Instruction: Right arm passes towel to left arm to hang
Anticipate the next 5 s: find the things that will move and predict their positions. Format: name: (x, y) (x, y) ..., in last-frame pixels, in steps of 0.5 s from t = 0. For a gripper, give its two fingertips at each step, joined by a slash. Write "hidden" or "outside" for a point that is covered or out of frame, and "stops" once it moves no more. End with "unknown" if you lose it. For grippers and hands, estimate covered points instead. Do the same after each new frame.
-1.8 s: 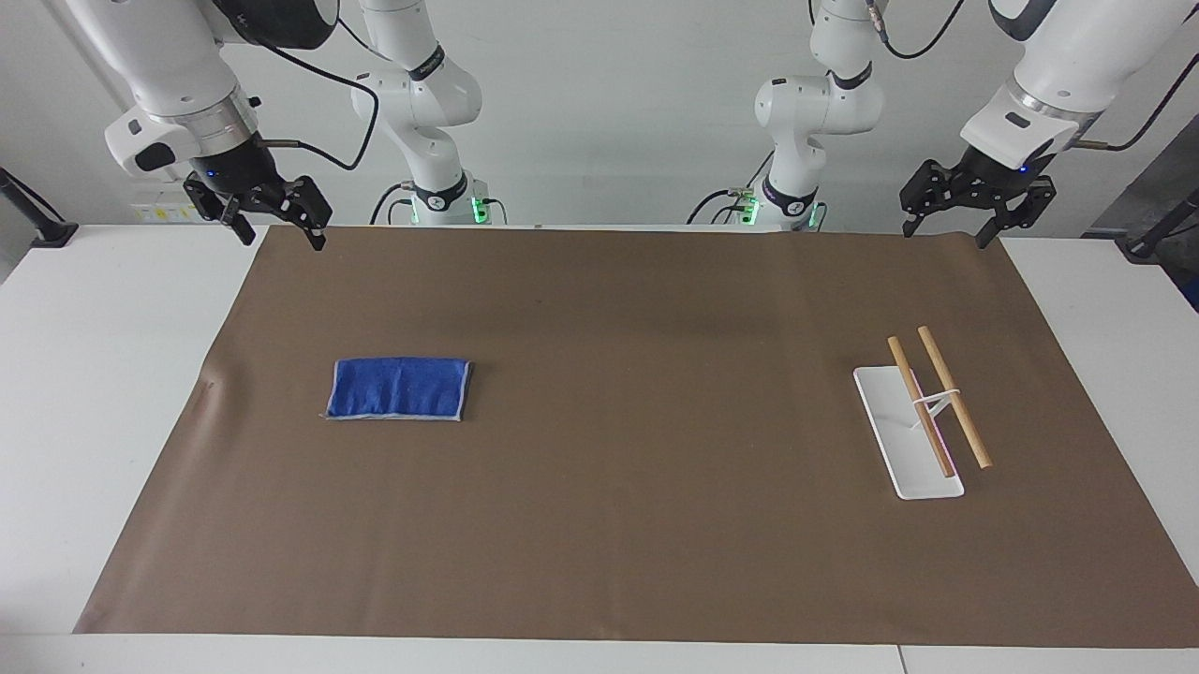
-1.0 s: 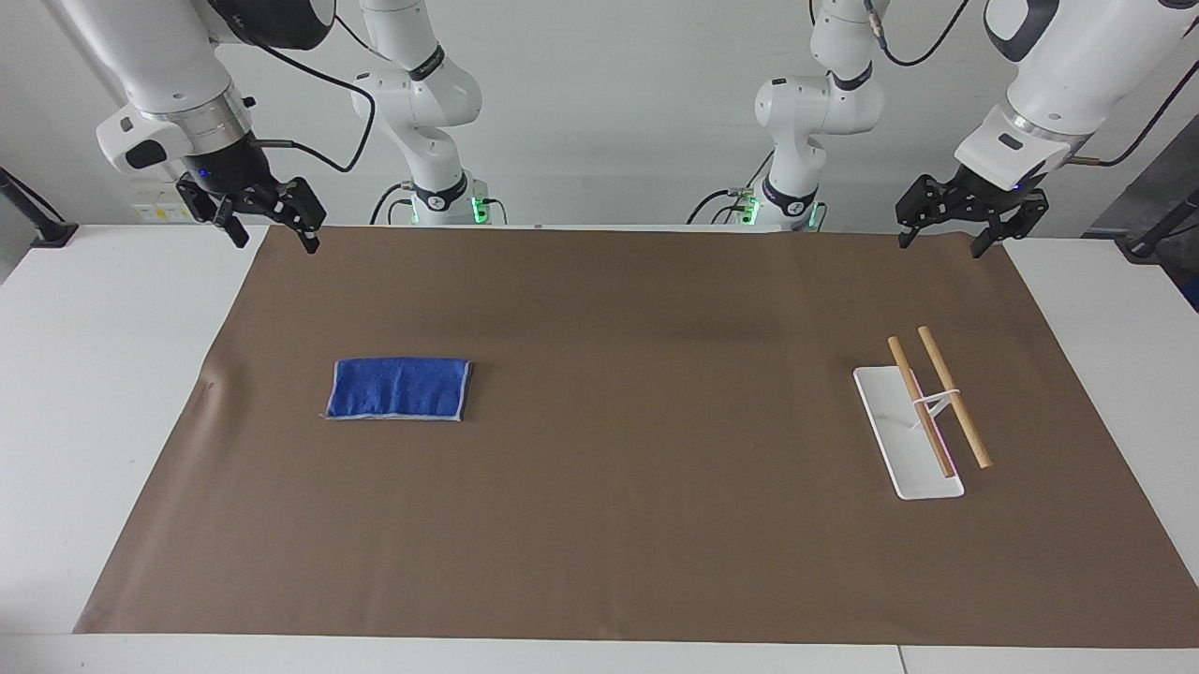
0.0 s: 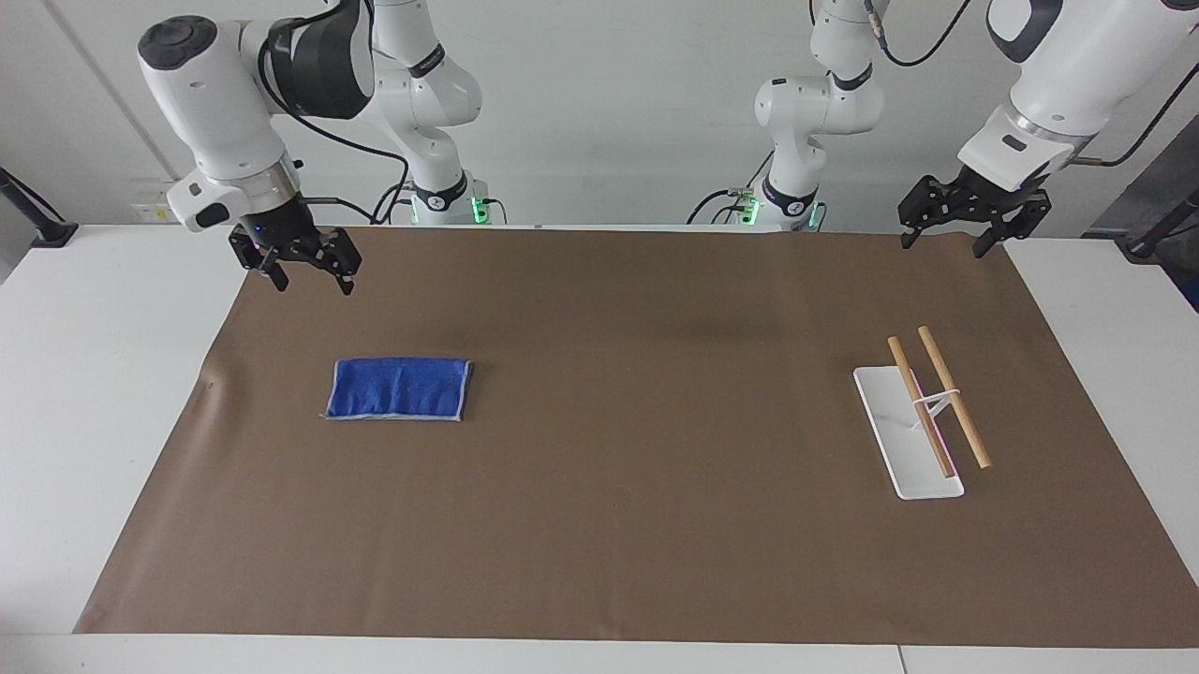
blue towel: (397, 389) (397, 389) (397, 389) (397, 389) (397, 391) (401, 393) (408, 397) (449, 388) (522, 357) (568, 305) (592, 293)
left gripper: (281, 288)/(348, 292) (337, 356)/(399, 358) (358, 381)/(415, 383) (368, 392)/(424, 392) (380, 393)/(412, 393) (390, 391)/(404, 391) (396, 389)/(407, 389) (436, 378)/(446, 374) (508, 346)/(515, 339) (551, 298)/(555, 290) (579, 287)/(581, 280)
right gripper: (905, 247)/(978, 257) (905, 247)/(978, 257) (905, 247)/(978, 257) (905, 247)/(978, 257) (905, 247)/(978, 257) (906, 247)/(979, 257) (907, 247)/(979, 257) (885, 259)/(952, 265) (833, 284)/(886, 283) (770, 311)/(794, 300) (656, 290)/(663, 276)

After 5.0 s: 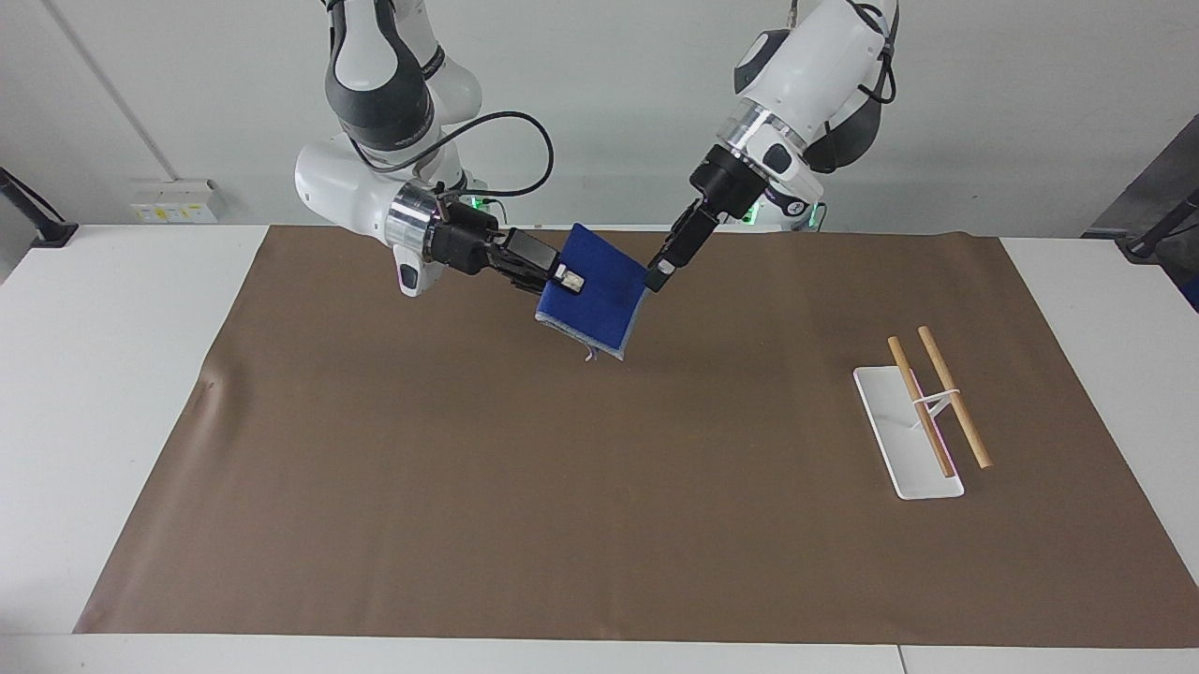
blue towel: (594, 292) (596, 292) (597, 294) (599, 300) (674, 346) (788, 387) (876, 399) (926, 402) (957, 403) (963, 408) (959, 413)
left gripper: (581, 286)/(583, 279) (583, 286)/(585, 279) (587, 288)/(586, 279) (577, 288)/(569, 289) (514, 329)/(539, 320) (429, 353)/(488, 342) (360, 322)/(429, 319) (319, 274)/(391, 275) (285, 233)/(356, 239) (274, 228)/(345, 234) (273, 234)/(343, 239)
right gripper: (650, 288)/(656, 275) (624, 290)/(633, 277) (625, 298)/(632, 289) (627, 301)/(633, 293) (693, 340)/(699, 333) (807, 378)/(811, 369) (902, 390)/(902, 380) (961, 393)/(958, 383) (1009, 393)/(1004, 384) (1030, 398)/(1024, 389) (1064, 402)/(1025, 386)

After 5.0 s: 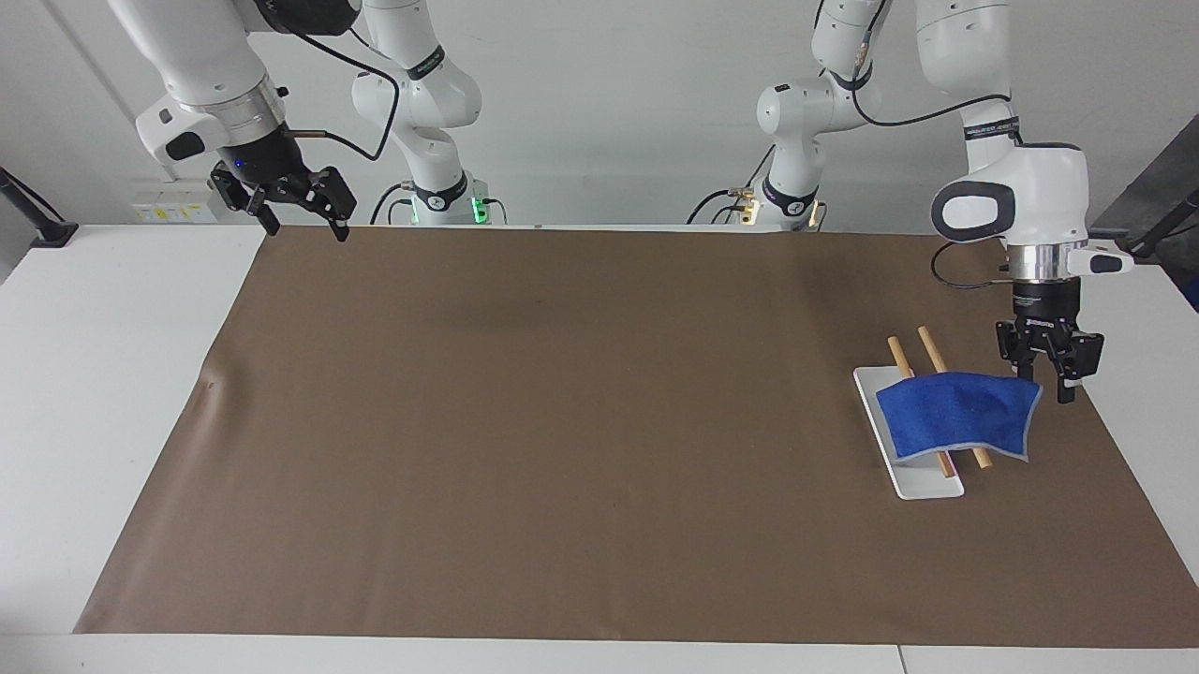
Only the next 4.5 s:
blue towel: (959, 414) (952, 417) (935, 419) stops
right gripper: (1066, 403)/(1025, 386) (1102, 401)/(1036, 382) (1117, 388)/(1052, 367) (1038, 397)/(1007, 371) (974, 392)/(985, 364) (978, 352)/(1035, 337) (940, 303)/(1011, 299) (910, 268)/(986, 270) (901, 245)/(976, 249) (902, 237)/(977, 241)

